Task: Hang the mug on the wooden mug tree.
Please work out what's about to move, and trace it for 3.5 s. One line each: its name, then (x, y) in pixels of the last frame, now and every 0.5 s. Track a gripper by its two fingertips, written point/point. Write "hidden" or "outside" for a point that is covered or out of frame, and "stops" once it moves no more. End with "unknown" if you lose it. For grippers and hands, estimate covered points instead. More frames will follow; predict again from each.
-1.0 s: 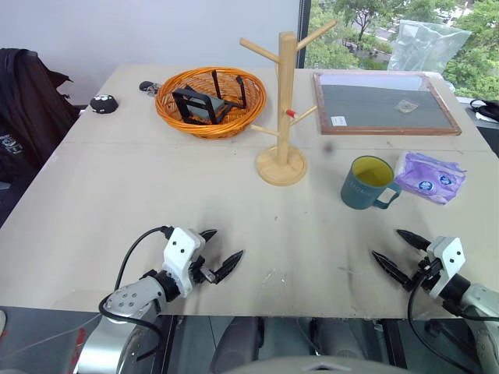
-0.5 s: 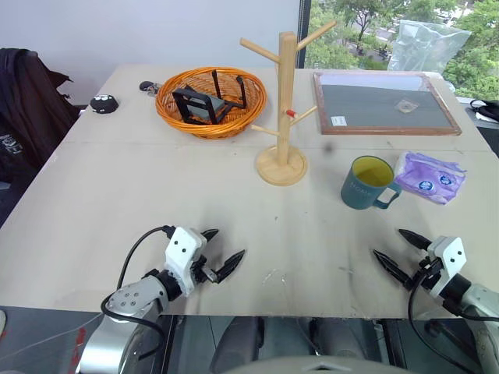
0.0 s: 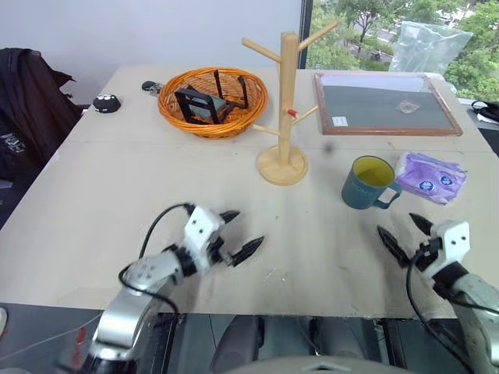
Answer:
teal mug with yellow interior: (369, 183) (369, 183) (368, 182) (367, 182) (302, 141) (284, 131) (278, 134) (278, 140)
left gripper: (240, 211)/(264, 236) (289, 193)/(305, 231) (291, 178)/(310, 213) (270, 176)/(292, 206) (223, 164)/(249, 185) (205, 155)/(235, 178) (208, 159)/(238, 182) (208, 160)/(238, 182)
right gripper: (377, 225)/(409, 213) (385, 199)/(425, 198) (384, 195)/(401, 185) (388, 185)/(395, 181) (321, 132)/(326, 126) (303, 125)/(306, 120) (296, 126)/(301, 120) (292, 124)/(302, 111)

